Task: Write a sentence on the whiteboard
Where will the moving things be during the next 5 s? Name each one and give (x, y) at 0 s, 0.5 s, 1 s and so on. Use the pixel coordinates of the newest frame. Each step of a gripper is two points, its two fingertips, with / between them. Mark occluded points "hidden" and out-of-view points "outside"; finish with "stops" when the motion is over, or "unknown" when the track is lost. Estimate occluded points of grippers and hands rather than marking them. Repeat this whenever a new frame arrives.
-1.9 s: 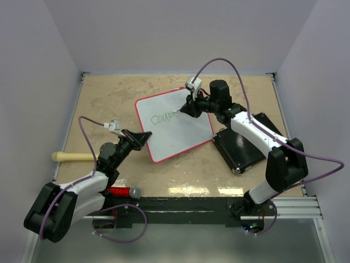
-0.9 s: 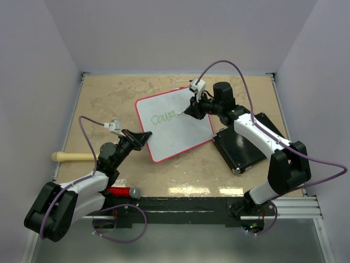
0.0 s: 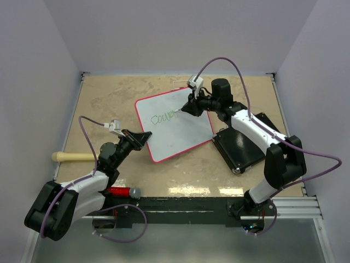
white marker pen: (182, 109) (183, 111) (184, 110) (185, 110) (183, 118) (186, 114) (187, 109) (187, 107) (186, 106) (187, 110) (190, 110)
robot's right gripper: (182, 109)/(183, 107) (184, 111)/(184, 110) (185, 107)/(186, 106) (185, 108)/(185, 106) (185, 121)/(186, 119) (187, 110)/(188, 108) (187, 109)/(188, 108) (188, 106)/(189, 105) (187, 105)/(188, 103) (186, 108)/(187, 107) (191, 110)/(192, 108)

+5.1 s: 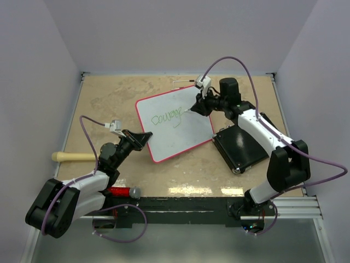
white marker pen: (191, 109) (195, 106) (196, 105) (195, 108) (194, 107) (194, 107) (197, 103) (196, 101) (196, 103) (197, 107) (199, 105)
robot's right gripper: (192, 108)/(193, 107) (196, 102)/(197, 101) (196, 104)/(197, 103) (195, 107)/(196, 106) (195, 106)/(196, 105) (194, 106)/(195, 105) (197, 102)/(198, 101) (197, 101)/(198, 100) (196, 102)/(198, 100) (198, 108)/(199, 107) (199, 104)/(200, 103)

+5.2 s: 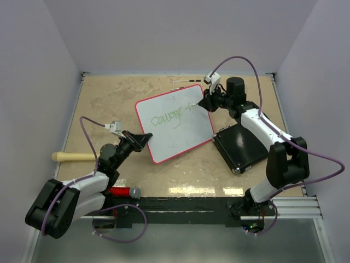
white marker pen: (199, 104) (200, 105) (199, 105) (201, 101) (204, 97) (204, 98) (204, 101) (204, 103) stops
robot's right gripper: (200, 103)/(201, 102) (200, 105)/(202, 104) (199, 104)/(200, 103) (204, 99)/(205, 98) (205, 97)/(206, 96) (204, 97)/(205, 96) (205, 106)/(206, 105) (205, 100)/(206, 99) (206, 102)/(207, 101) (204, 104)/(205, 103) (207, 103)/(208, 102)

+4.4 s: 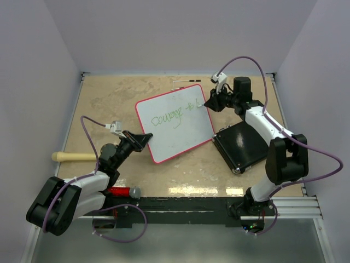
white marker pen: (205, 105) (206, 103) (208, 102) (208, 103) (208, 103) (208, 104) (210, 100) (198, 107) (194, 123) (195, 128) (194, 129)
robot's right gripper: (205, 104)/(206, 103) (205, 103)/(207, 102) (208, 101)/(210, 101) (210, 98)/(211, 97) (208, 99)/(209, 98) (209, 104)/(210, 103) (210, 99)/(211, 98) (198, 107)/(199, 106) (193, 124)/(194, 122) (194, 128)/(194, 126) (193, 129)/(193, 127)

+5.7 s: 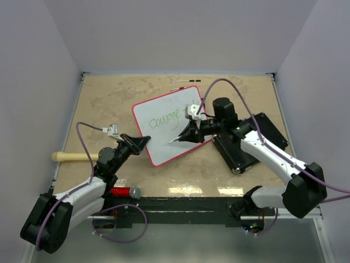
white marker pen: (180, 137) (171, 138) (172, 133) (170, 132) (168, 134) (167, 135) (168, 136) (168, 135) (169, 132) (169, 138) (171, 139)
robot's right gripper: (179, 138)/(179, 136) (169, 139)/(169, 137) (172, 125)/(173, 123) (169, 133)/(170, 131) (166, 134)/(167, 132) (166, 135)/(166, 133) (167, 138)/(167, 136) (168, 133)/(169, 132) (168, 131)/(169, 129) (169, 138)/(170, 137) (168, 142)/(168, 141)

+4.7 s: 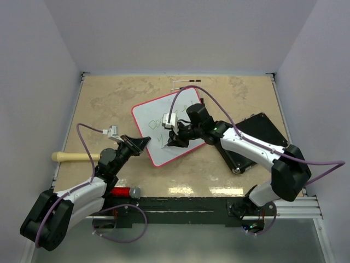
white marker pen: (168, 143) (173, 135) (174, 133) (172, 132) (174, 130) (174, 132) (172, 132) (176, 126) (176, 126) (176, 129) (177, 133)
robot's right gripper: (168, 144)/(168, 142) (172, 136)/(173, 134) (175, 132)/(175, 130) (172, 132)/(173, 130) (174, 129)/(175, 127) (174, 132)/(175, 130) (172, 132)/(173, 130) (175, 126)/(176, 125) (176, 125)/(177, 123) (176, 129)/(176, 127) (177, 132)/(177, 130)

